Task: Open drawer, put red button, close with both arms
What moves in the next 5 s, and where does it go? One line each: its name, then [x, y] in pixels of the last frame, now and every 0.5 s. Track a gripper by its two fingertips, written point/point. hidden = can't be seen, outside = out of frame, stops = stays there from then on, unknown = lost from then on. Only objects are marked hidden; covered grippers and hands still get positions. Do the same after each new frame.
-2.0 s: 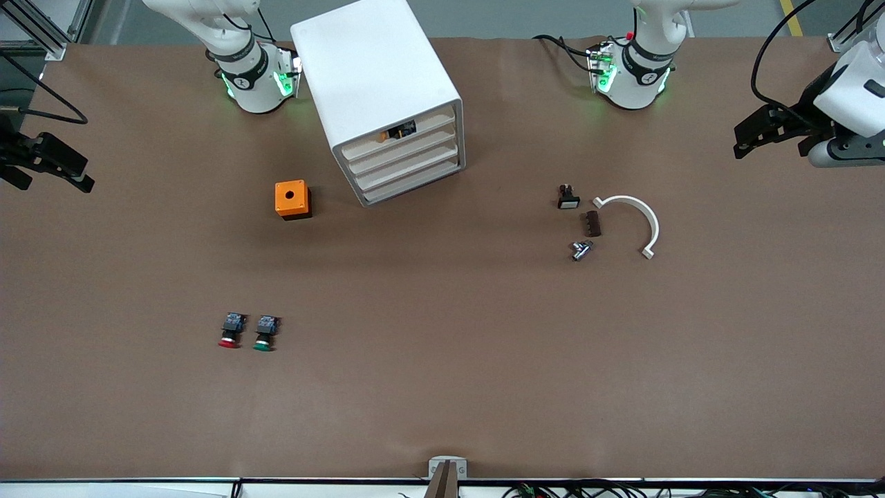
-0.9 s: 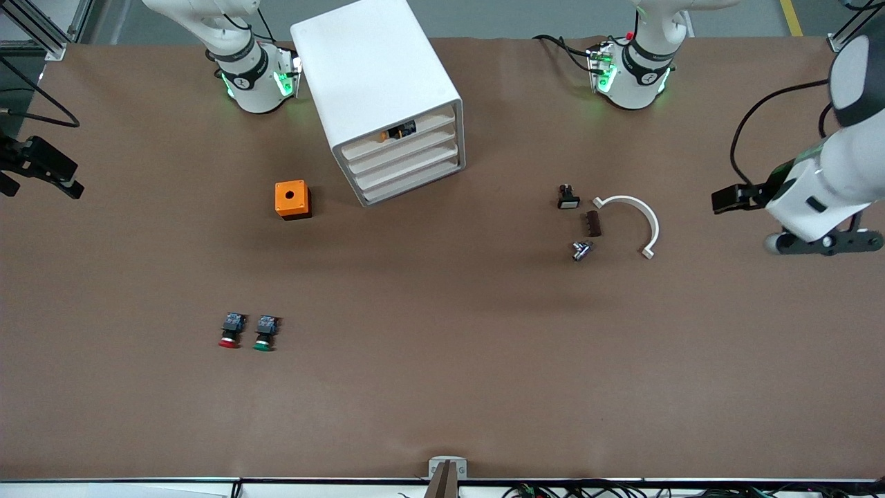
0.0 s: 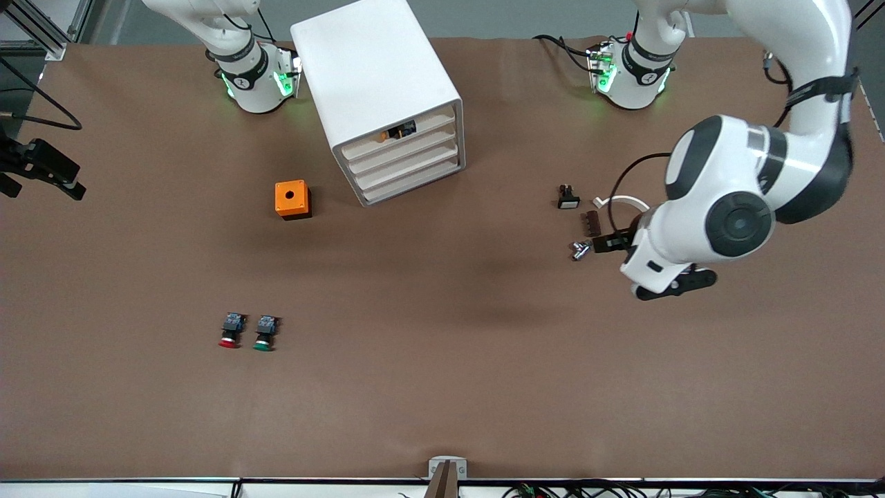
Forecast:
red push button: [232, 331] [232, 331] [232, 331] [232, 331] [232, 331] [232, 331] [226, 332] [219, 334] [245, 310] [294, 268] [341, 228]
white cabinet drawer: [393, 124] [393, 124] [393, 124] [393, 124] [393, 124] [393, 124] [400, 138] [408, 156] [412, 164] stops
robot's left gripper: [601, 242]/[646, 231] [504, 219]/[538, 195] [463, 198]/[476, 163] [439, 183]/[438, 154] [423, 166]/[418, 146] [417, 154]/[414, 140] [416, 150]/[415, 145] [432, 177]/[431, 173] [445, 200]/[443, 191] [458, 224]/[455, 197] [489, 254]/[486, 220]
robot's right gripper: [20, 192]/[80, 195] [38, 204]/[96, 207] [105, 244]/[155, 244] [159, 289]/[200, 293] [196, 319]/[231, 324] [212, 317]/[243, 323] [232, 317]/[247, 320] [222, 324]/[237, 326] [228, 295]/[245, 299] [282, 254]/[297, 263] [354, 206]/[365, 220]

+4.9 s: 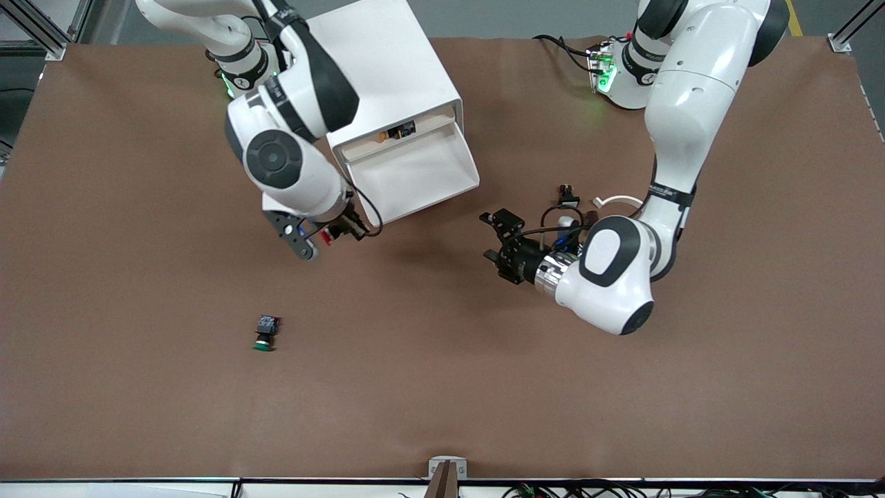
red push button: [336, 231] [375, 204] [406, 186] [410, 192] [413, 194] [413, 194] [413, 194] [413, 194] [413, 194] [413, 194] hidden
white cabinet drawer: [411, 167] [411, 167] [411, 167] [411, 167] [411, 167] [411, 167] [411, 167] [411, 167] [411, 167] [411, 167] [403, 150]
robot's left gripper: [485, 251]/[482, 217] [501, 258]/[501, 221] [502, 259]/[508, 219] [522, 272]/[529, 232] [523, 283]/[533, 241] [521, 278]/[546, 244] [522, 278]/[557, 254] [477, 266]/[516, 251] [436, 239]/[476, 230] [420, 222]/[459, 216] [410, 211]/[448, 206]
robot's right gripper: [347, 211]/[359, 225] [388, 187]/[397, 202] [421, 173]/[428, 188] [424, 178]/[431, 195] [402, 184]/[415, 219] [324, 213]/[344, 249] [207, 218]/[239, 247] [123, 209]/[164, 227] [62, 197]/[112, 207] [41, 196]/[93, 203] [42, 195]/[94, 202]

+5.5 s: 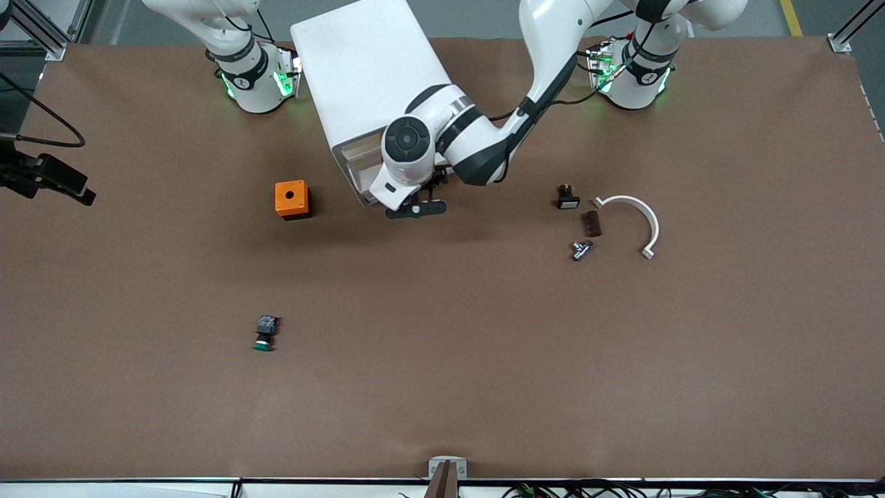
robot's left gripper: [392, 185]/[429, 181] [384, 170]/[421, 165] [409, 209]/[445, 199] [481, 275]/[519, 259] [551, 291]/[594, 274] [607, 274]/[655, 258] [673, 251]/[726, 237] [723, 225]/[780, 213] [741, 203]/[800, 192] [757, 179]/[816, 169] [747, 160]/[806, 152]

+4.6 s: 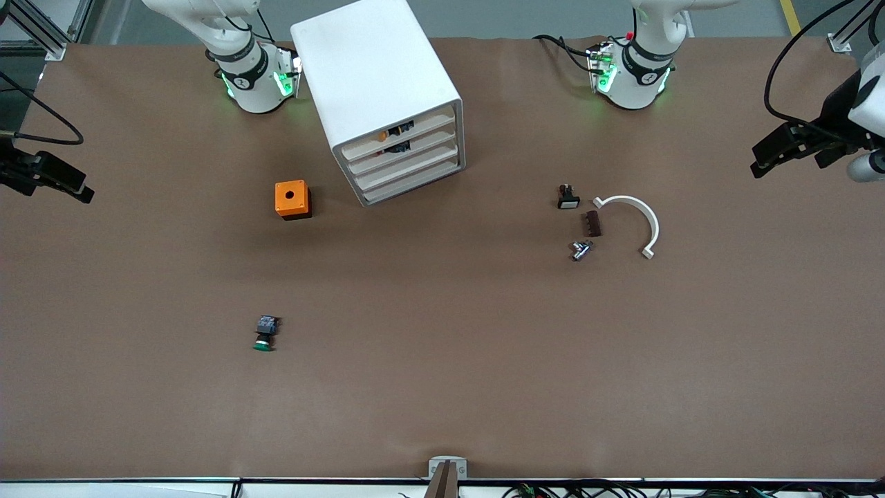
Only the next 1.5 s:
robot's left gripper: [754, 173]/[813, 164] [744, 155]/[802, 149] [724, 151]/[783, 147] [724, 150]/[783, 146]

